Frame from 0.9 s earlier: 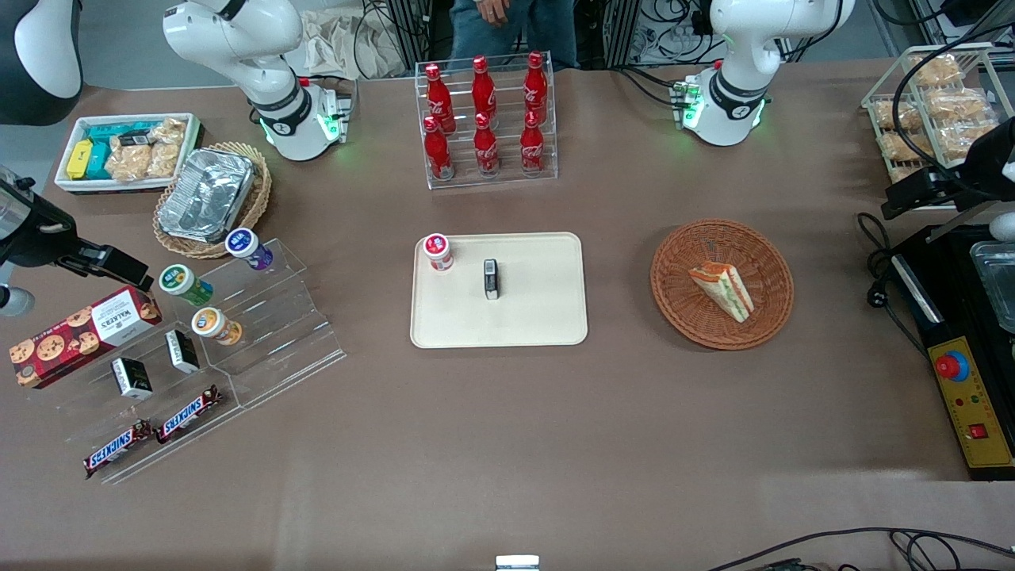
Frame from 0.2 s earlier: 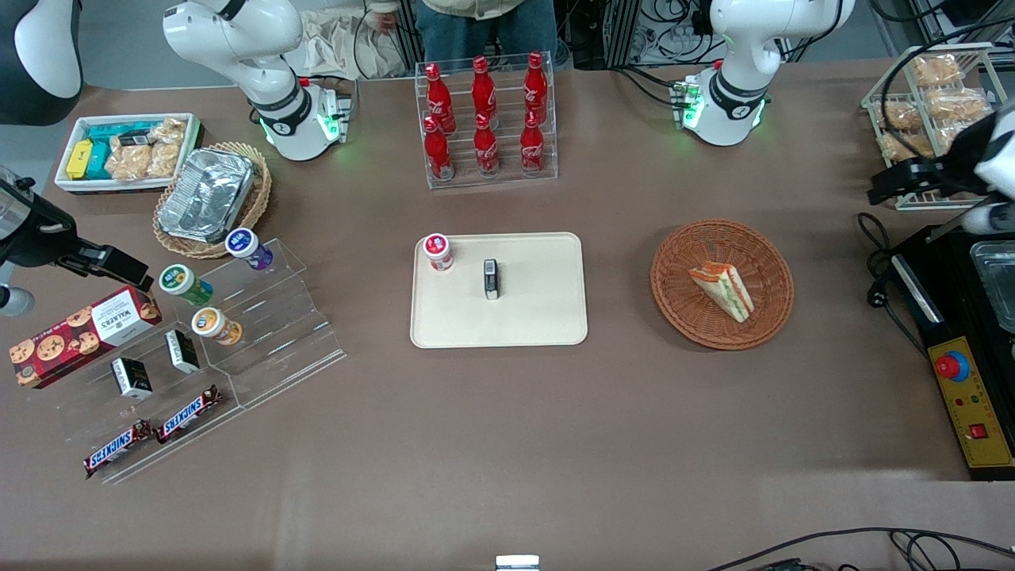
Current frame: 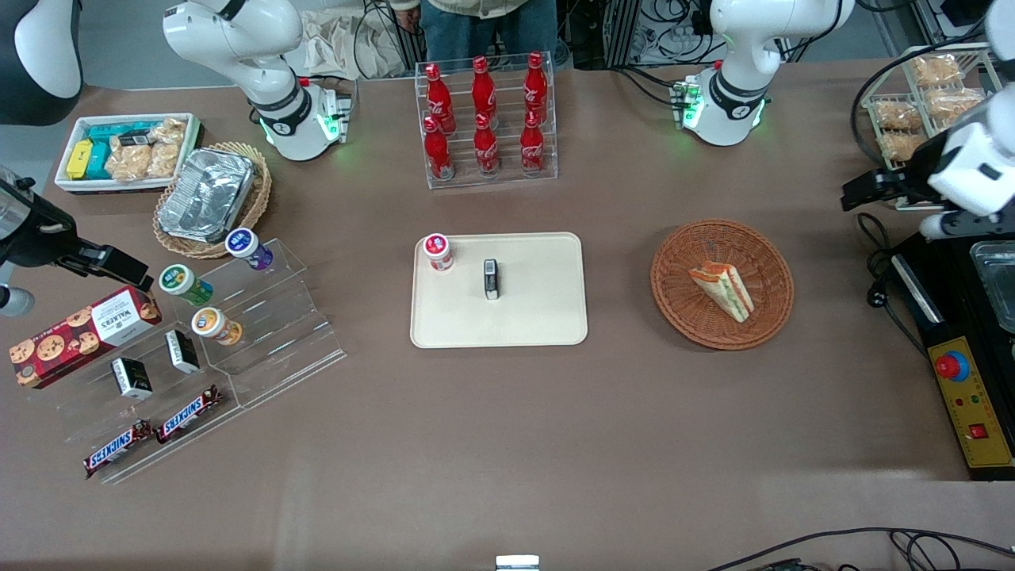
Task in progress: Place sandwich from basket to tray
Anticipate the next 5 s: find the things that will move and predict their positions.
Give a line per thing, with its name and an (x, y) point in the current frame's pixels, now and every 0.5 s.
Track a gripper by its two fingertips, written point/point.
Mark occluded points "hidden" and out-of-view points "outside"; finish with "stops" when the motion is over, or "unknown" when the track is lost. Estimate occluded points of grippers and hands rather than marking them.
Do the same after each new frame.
gripper: (846, 205)/(904, 198) (801, 231)/(845, 216) (755, 275)/(788, 249) (740, 290)/(770, 262) (721, 300)/(750, 272) (708, 309)/(735, 284) (708, 312)/(735, 285) (708, 308)/(736, 280) (716, 296)/(747, 270) (712, 299)/(742, 272) (716, 299)/(729, 285)

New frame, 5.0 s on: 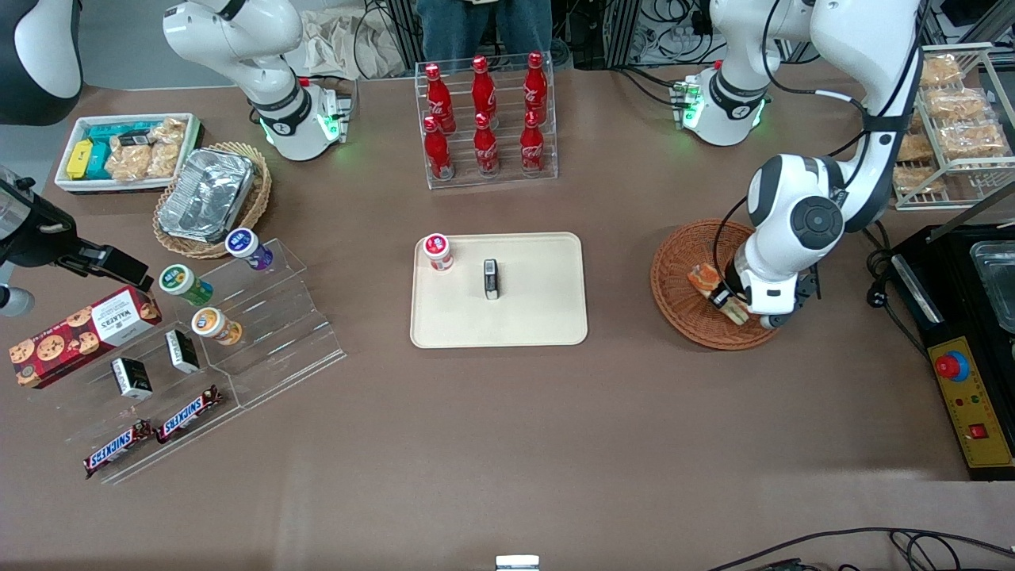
wrapped triangular sandwich: (720, 292) (739, 287) (784, 268) (759, 256) (733, 243) (697, 236) (640, 255) (591, 274) (561, 288) (557, 295) (557, 295)
gripper: (716, 299)/(728, 287) (738, 291)/(744, 285) (785, 266)/(790, 262) (807, 247)/(813, 244) (743, 234)/(749, 232) (696, 225)/(702, 224) (637, 244)/(643, 243) (587, 257)/(592, 257) (559, 275)/(564, 275) (551, 285)/(564, 286) (585, 287)/(632, 285)

